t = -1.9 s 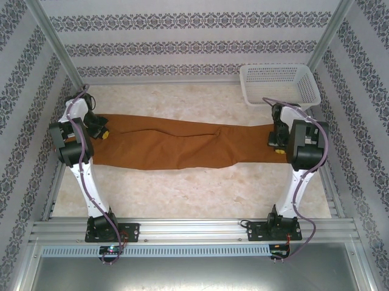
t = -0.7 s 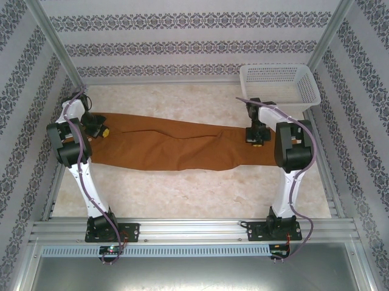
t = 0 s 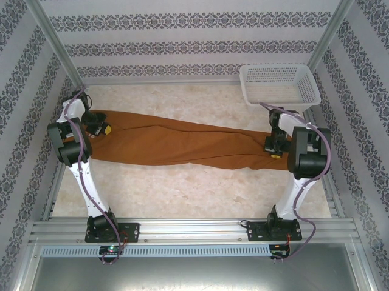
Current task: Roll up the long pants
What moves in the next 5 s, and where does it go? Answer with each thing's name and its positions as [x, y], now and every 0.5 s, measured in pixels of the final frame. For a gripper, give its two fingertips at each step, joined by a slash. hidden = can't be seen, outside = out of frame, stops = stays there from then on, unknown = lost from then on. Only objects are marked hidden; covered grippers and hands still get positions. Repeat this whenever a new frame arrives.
brown long pants: [184, 143] [185, 144] [185, 145] [185, 145] [185, 145] [186, 145] [187, 144] [190, 147] stops
robot's left gripper: [108, 132]/[108, 132] [107, 124]/[107, 124] [106, 117]/[106, 116] [106, 116]/[106, 115] [106, 115]/[106, 114] [106, 115]/[107, 114] [105, 110]/[105, 109] [106, 111]/[106, 111] [105, 111]/[107, 107] [103, 112]/[109, 100] [106, 127]/[113, 116]
robot's right gripper: [277, 157]/[277, 157] [285, 135]/[300, 141] [277, 146]/[290, 152] [280, 152]/[293, 157] [284, 153]/[298, 158] [284, 157]/[285, 157] [297, 151]/[297, 151] [309, 166]/[310, 166] [276, 131]/[282, 132] [226, 131]/[228, 131] [214, 128]/[221, 128]

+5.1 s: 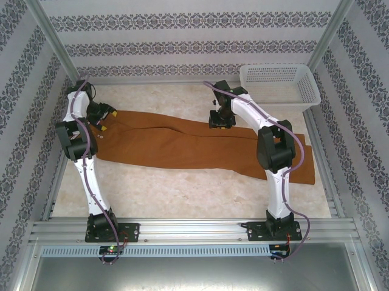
robot's left gripper: [106, 128]/[114, 117] [109, 126]/[112, 121] [112, 122]/[112, 122] [112, 122]/[112, 122] [112, 122]/[112, 122] [112, 121]/[112, 121] [112, 121]/[112, 121] [112, 121]/[112, 121] [112, 120]/[112, 120] [103, 117]/[103, 117] [99, 115]/[99, 115]
robot's right gripper: [214, 128]/[221, 128] [219, 136]/[226, 137] [251, 132]/[263, 134] [270, 136]/[283, 140] [269, 144]/[282, 148] [269, 144]/[282, 149] [271, 140]/[284, 147] [271, 143]/[283, 150] [279, 145]/[280, 145] [286, 140]/[299, 146] [298, 144]/[311, 152]

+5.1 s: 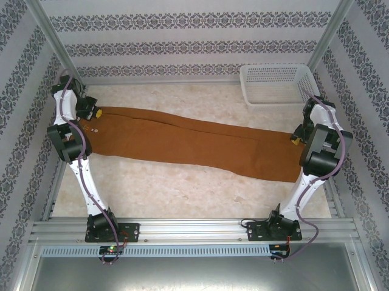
robot's left gripper: [99, 115]/[99, 115] [91, 122]/[95, 113] [99, 117]/[100, 117] [120, 124]/[120, 124] [120, 119]/[120, 119] [122, 123]/[122, 123] [122, 123]/[122, 123] [123, 122]/[123, 122] [123, 121]/[123, 121] [122, 118]/[122, 118] [114, 114]/[114, 114]
robot's right gripper: [298, 144]/[312, 152] [284, 138]/[296, 143] [241, 127]/[242, 127] [260, 134]/[276, 138] [292, 140]/[305, 147] [301, 140]/[313, 152] [292, 148]/[307, 155] [284, 146]/[300, 150] [278, 141]/[287, 144] [281, 143]/[282, 143] [274, 126]/[275, 126]

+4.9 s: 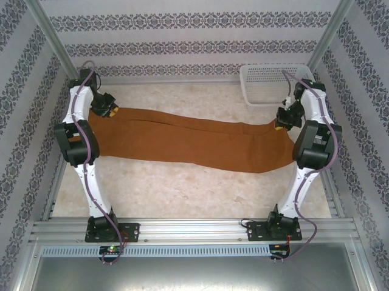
brown long pants: [185, 141] [195, 135] [206, 131] [206, 136] [191, 135] [177, 133] [169, 132] [167, 132] [165, 134] stops
robot's left gripper: [114, 114]/[116, 111] [108, 118]/[108, 118] [106, 119]/[106, 119] [102, 118]/[102, 118] [103, 122]/[103, 122] [105, 122]/[105, 121] [106, 124]/[106, 124] [105, 123]/[105, 123] [103, 124]/[107, 121] [104, 117]/[104, 117] [140, 127]/[140, 127]
robot's right gripper: [277, 129]/[279, 130] [277, 113]/[279, 113] [319, 112]/[321, 113] [291, 106]/[293, 107] [241, 100]/[242, 101] [180, 93]/[182, 94] [151, 98]/[152, 99] [145, 92]/[146, 93] [130, 104]/[135, 113] [145, 94]/[150, 103] [213, 100]/[213, 100]

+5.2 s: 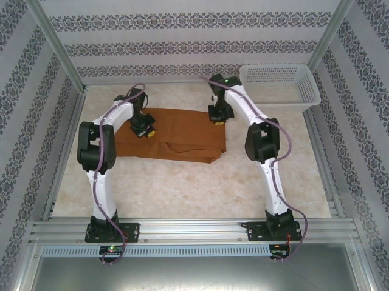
brown long pants: [164, 135] [177, 131] [176, 131] [176, 131] [176, 132] [176, 133] [176, 134] [174, 136] [165, 142] stops
robot's left gripper: [152, 134]/[152, 134] [159, 126]/[159, 126] [163, 123]/[163, 123] [158, 122]/[158, 122] [151, 111]/[151, 111] [148, 107]/[156, 102] [149, 113]/[149, 113] [137, 125]/[137, 125] [134, 135]/[134, 135] [138, 125]/[147, 119] [148, 130]/[152, 127]
robot's right gripper: [218, 123]/[218, 123] [214, 150]/[214, 149] [207, 165]/[207, 165] [204, 164]/[210, 162] [211, 155]/[220, 158] [218, 164]/[231, 177] [193, 140]/[194, 141] [185, 151]/[185, 151] [210, 141]/[220, 143] [223, 155]/[236, 161] [219, 152]/[231, 160]

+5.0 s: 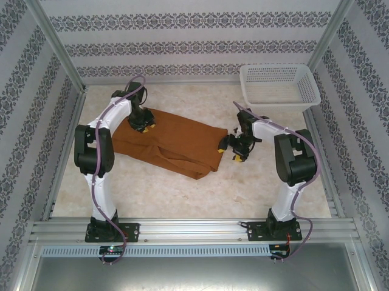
brown long pants: [165, 142] [165, 142] [149, 139] [171, 138] [179, 138] [173, 139] [169, 139] stops
robot's left gripper: [148, 130]/[152, 127] [150, 129]/[155, 126] [150, 129]/[155, 126] [150, 129]/[154, 126] [150, 130]/[155, 127] [159, 133]/[159, 133] [160, 132]/[160, 131] [170, 129]/[170, 129] [183, 120]/[184, 120] [184, 130]/[184, 130] [170, 118]/[170, 118]
robot's right gripper: [218, 152]/[231, 160] [201, 151]/[215, 157] [192, 152]/[196, 154] [212, 141]/[213, 141] [227, 130]/[227, 130] [208, 137]/[209, 137] [200, 143]/[201, 143] [194, 148]/[194, 148] [192, 148]/[193, 148] [189, 147]/[194, 148] [191, 130]/[205, 132]

